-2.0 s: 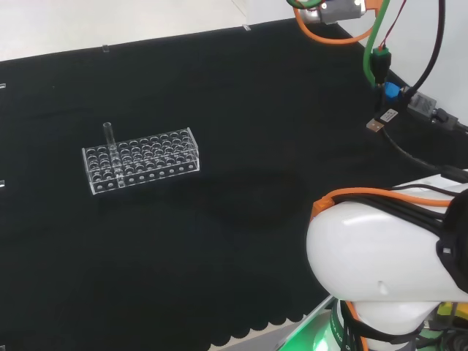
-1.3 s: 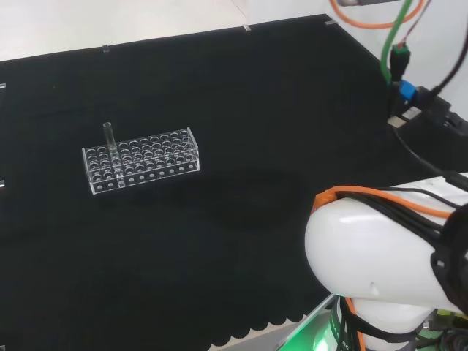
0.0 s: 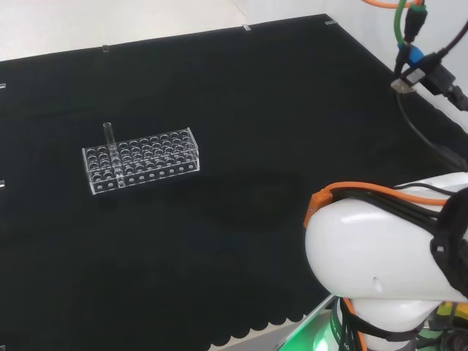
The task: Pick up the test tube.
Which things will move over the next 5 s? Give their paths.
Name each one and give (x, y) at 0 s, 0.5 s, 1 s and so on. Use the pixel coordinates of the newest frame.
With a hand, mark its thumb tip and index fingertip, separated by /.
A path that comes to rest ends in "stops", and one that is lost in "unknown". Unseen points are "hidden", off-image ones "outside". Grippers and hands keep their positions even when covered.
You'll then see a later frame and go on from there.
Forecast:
black and white robot hand: outside outside outside outside (184, 35)/(188, 6) (158, 60)/(160, 26) (140, 86)/(141, 55) (130, 110)/(128, 82) (118, 123)/(113, 99) (108, 132)/(100, 110) (101, 140)/(91, 119)

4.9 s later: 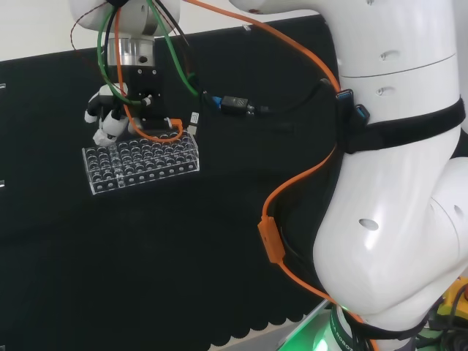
clear test tube: (114, 155) (114, 155) (114, 155) (114, 155) (114, 155) (110, 156) (110, 156) (109, 150) (108, 146) (107, 139) (106, 117)
black and white robot hand: (100, 140)/(90, 118) (106, 141)/(95, 122) (111, 140)/(100, 124) (113, 139)/(105, 126) (110, 139)/(104, 128) (104, 140)/(97, 129) (105, 139)/(99, 130) (103, 134)/(97, 125) (103, 131)/(97, 121) (102, 125)/(97, 116) (102, 104)/(96, 94)

